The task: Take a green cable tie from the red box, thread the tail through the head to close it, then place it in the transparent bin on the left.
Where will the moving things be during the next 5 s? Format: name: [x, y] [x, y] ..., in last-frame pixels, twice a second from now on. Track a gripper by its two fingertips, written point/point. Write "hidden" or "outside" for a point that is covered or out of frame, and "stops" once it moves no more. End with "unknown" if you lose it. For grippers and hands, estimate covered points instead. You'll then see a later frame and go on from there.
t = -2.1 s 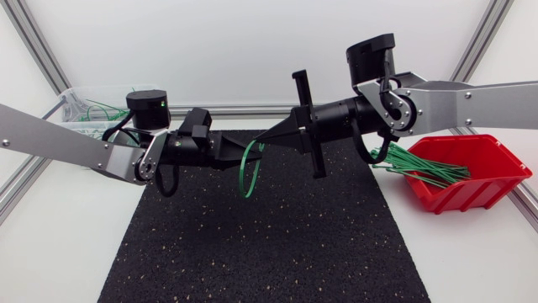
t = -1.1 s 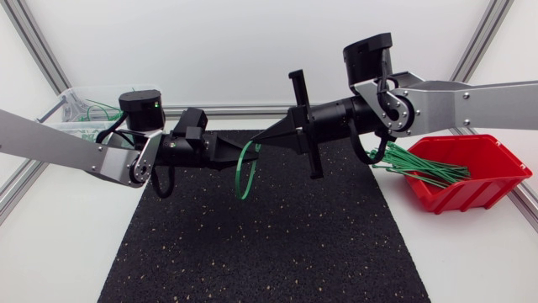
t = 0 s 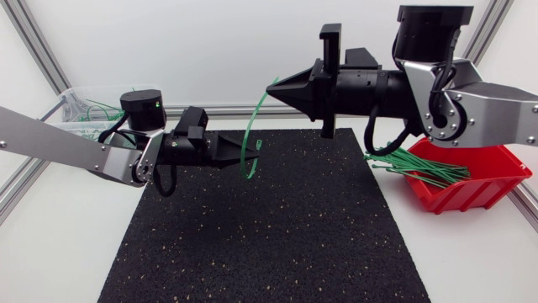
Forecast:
green cable tie: [253, 137] [255, 149] [258, 162] [264, 161] [267, 165] [267, 171] [274, 158] [277, 152] [268, 171] [259, 182] [252, 182]
robot's left gripper: [261, 156]/[261, 156] [261, 156]/[261, 156] [261, 156]/[261, 156] [264, 158]/[264, 158] [264, 160]/[264, 160] [264, 160]/[264, 160] [264, 160]/[264, 160] [264, 160]/[264, 160] [266, 160]/[266, 160] [267, 166]/[267, 166] [266, 165]/[266, 165]
robot's right gripper: [267, 89]/[267, 89] [261, 103]/[261, 103] [266, 130]/[266, 130] [300, 126]/[300, 126] [287, 136]/[287, 136] [288, 150]/[288, 150] [304, 122]/[304, 122] [310, 142]/[310, 142] [297, 158]/[297, 158] [264, 149]/[264, 149] [251, 152]/[251, 152]

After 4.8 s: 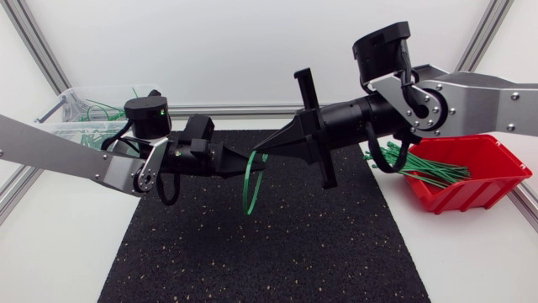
green cable tie: [253, 182] [251, 182] [251, 181] [249, 181] [249, 182] [250, 179] [251, 174] [250, 177] [247, 173] [256, 185] [253, 193]
robot's left gripper: [266, 168]/[266, 168] [266, 164]/[266, 164] [263, 162]/[263, 162] [263, 158]/[263, 158] [263, 165]/[263, 165] [261, 163]/[261, 163] [260, 162]/[260, 162] [259, 163]/[259, 163] [253, 158]/[253, 158] [260, 172]/[260, 172] [256, 181]/[256, 181]
robot's right gripper: [252, 150]/[252, 150] [254, 151]/[254, 151] [253, 151]/[253, 151] [252, 153]/[252, 153] [252, 154]/[252, 154] [258, 149]/[258, 149] [256, 138]/[259, 152] [259, 128]/[265, 153] [270, 136]/[279, 156] [274, 139]/[285, 156] [275, 149]/[289, 156]

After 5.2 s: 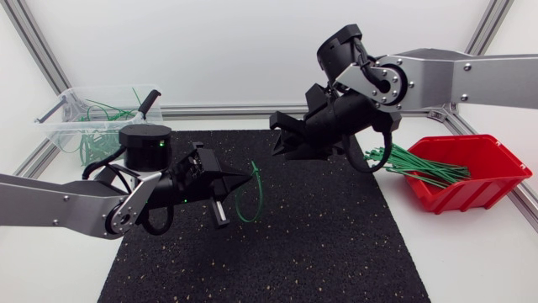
green cable tie: [250, 195] [253, 200] [254, 201] [254, 202] [255, 204] [258, 208] [262, 203] [261, 194] [240, 180] [199, 117] [128, 56]
robot's left gripper: [252, 179]/[252, 179] [257, 186]/[257, 186] [257, 186]/[257, 186] [259, 188]/[259, 188] [259, 186]/[259, 187] [263, 197]/[263, 197] [269, 190]/[269, 190] [265, 176]/[266, 176] [245, 170]/[246, 170] [200, 113]/[200, 113] [111, 27]/[111, 27]
robot's right gripper: [269, 154]/[283, 159] [250, 169]/[266, 169] [255, 174]/[265, 174] [254, 176]/[260, 175] [261, 174]/[262, 174] [264, 172]/[264, 172] [275, 165]/[275, 165] [276, 148]/[276, 148] [275, 131]/[289, 135] [263, 135]/[298, 141] [263, 135]/[299, 140]

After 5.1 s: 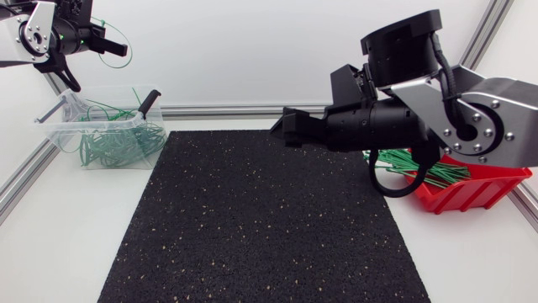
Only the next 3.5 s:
green cable tie: [113, 44] [104, 97] [101, 119] stops
robot's left gripper: [103, 33]/[103, 33] [84, 73]/[109, 81] [63, 52]/[103, 64] [63, 56]/[108, 68] [54, 88]/[103, 104] [46, 127]/[100, 142] [52, 165]/[105, 173] [62, 188]/[110, 190]
robot's right gripper: [264, 135]/[299, 140] [264, 134]/[300, 140] [277, 130]/[315, 136] [369, 116]/[409, 121] [434, 141]/[482, 146] [433, 164]/[482, 167] [423, 180]/[470, 180] [421, 183]/[468, 183]

